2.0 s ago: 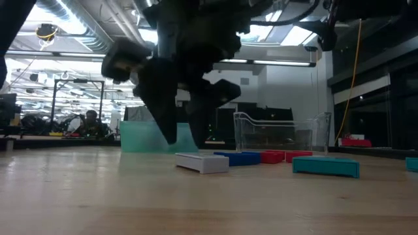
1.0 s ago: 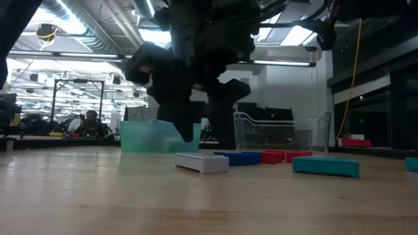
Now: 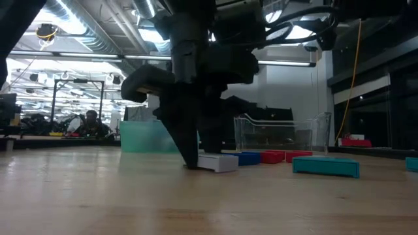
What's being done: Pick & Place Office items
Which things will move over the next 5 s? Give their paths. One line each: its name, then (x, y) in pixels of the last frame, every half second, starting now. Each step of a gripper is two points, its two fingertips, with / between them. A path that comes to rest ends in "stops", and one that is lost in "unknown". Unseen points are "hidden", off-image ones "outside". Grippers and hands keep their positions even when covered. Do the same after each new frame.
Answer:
white staple box: (212, 163) (230, 118) (247, 82) (251, 82) (261, 95) (270, 139) (272, 149) stops
robot's left gripper: (211, 169)/(194, 170) (228, 129)/(222, 123) (256, 81)/(260, 76) (246, 89)/(250, 84) (262, 95)/(267, 89) (266, 80)/(274, 70) (255, 86)/(269, 79) (241, 107)/(268, 101) (233, 134)/(260, 121) (214, 134)/(234, 127) (217, 143)/(240, 135)
robot's right gripper: outside/(293, 21) outside/(293, 11) outside/(293, 6) outside/(292, 9) outside/(292, 11) outside/(292, 10) outside/(293, 4) outside stops

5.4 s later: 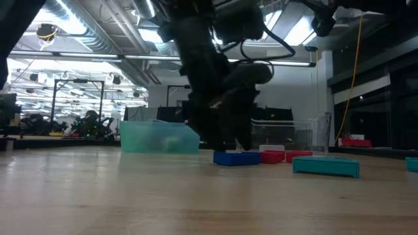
blue staple box: (237, 159) (237, 159) (236, 159) (231, 158) (247, 156) (275, 103) (267, 87) (260, 107) (260, 142) (261, 149) (261, 149)
red staple box: (271, 157) (271, 157) (271, 157) (269, 157) (279, 156) (283, 155) stops
robot's left gripper: (223, 154)/(247, 149) (219, 165)/(243, 162) (209, 175)/(231, 176) (208, 180)/(225, 181) (228, 169)/(241, 167) (280, 102)/(291, 94) (268, 89)/(275, 81) (254, 112)/(261, 105) (264, 96)/(274, 83) (278, 41)/(289, 29) (301, 56)/(314, 43)
robot's right gripper: outside outside outside outside outside outside outside outside/(295, 1) outside/(294, 1) outside outside

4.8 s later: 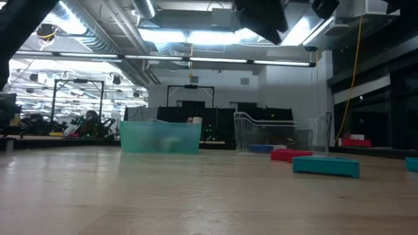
teal staple box: (326, 166) (326, 166) (326, 166) (329, 152) (332, 138) (335, 123) (298, 94) (264, 88) (250, 121) (256, 146) (257, 148)
robot's left gripper: (277, 43)/(283, 31) (304, 96)/(321, 85) (313, 128)/(321, 124) (309, 165)/(314, 171) (311, 171)/(321, 170) (322, 134)/(334, 125) (301, 66)/(309, 55) (257, 88)/(263, 82) (243, 109)/(250, 101) (262, 83)/(269, 71) (261, 29)/(266, 10)
robot's right gripper: outside outside outside outside outside outside outside outside outside outside/(340, 9) (305, 50)/(320, 72)

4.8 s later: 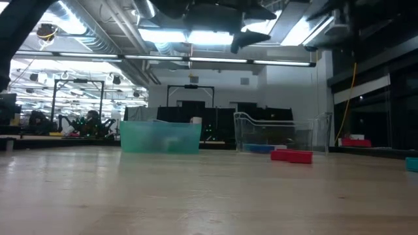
teal staple box: (414, 164) (414, 164) (414, 164) (414, 164) (413, 164) (412, 164) (394, 147) (317, 78) (287, 73) (279, 99) (281, 143)
robot's left gripper: (271, 38)/(277, 19) (255, 28)/(262, 8) (265, 22)/outside (265, 17)/outside (263, 17)/outside (263, 17)/outside (262, 13)/outside outside outside outside outside
robot's right gripper: (309, 17)/(315, 42) (327, 59)/(351, 78) outside outside outside outside outside (299, 53)/(311, 66) (276, 56)/(285, 64) (280, 111)/(288, 114) (264, 101)/(281, 112)

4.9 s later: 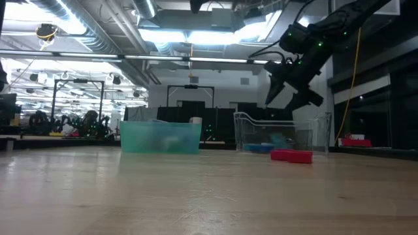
teal staple box: (280, 141) (287, 149) stops
red staple box: (300, 157) (300, 157) (300, 157) (300, 157) (300, 157) (300, 157) (308, 157) (285, 101) (276, 77) (285, 99) (284, 117)
robot's left gripper: outside (222, 4)/outside outside (216, 2)/outside (214, 4)/outside stops
robot's right gripper: (268, 105)/(283, 114) (241, 58)/(254, 76) (235, 83)/(262, 101) (270, 119)/(307, 129) (287, 136)/(326, 141) (285, 156)/(322, 159) (299, 163)/(318, 164) (269, 102)/(287, 108) (277, 75)/(289, 79) (280, 100)/(294, 102) (258, 95)/(279, 103)

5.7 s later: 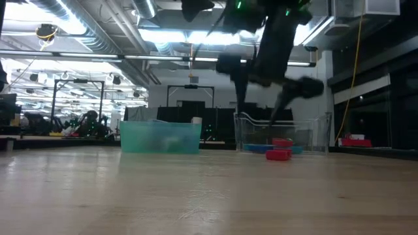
red staple box: (278, 155) (278, 155) (278, 155) (277, 154) (273, 148) (264, 132) (255, 116) (266, 105) (276, 94) (289, 98) (310, 149)
robot's left gripper: (213, 6)/outside (207, 11)/outside (207, 11)/outside (207, 11)/outside (207, 11)/outside (207, 11)/outside (208, 11)/outside (214, 7)/outside (218, 11)/outside outside outside
robot's right gripper: (240, 111)/(270, 120) (262, 137)/(294, 139) (259, 154)/(291, 160) (259, 154)/(288, 158) (264, 155)/(287, 158) (270, 156)/(286, 158) (248, 120)/(261, 124) (265, 57)/(274, 63) (294, 102)/(303, 104) (278, 75)/(293, 83) (284, 80)/(297, 86)

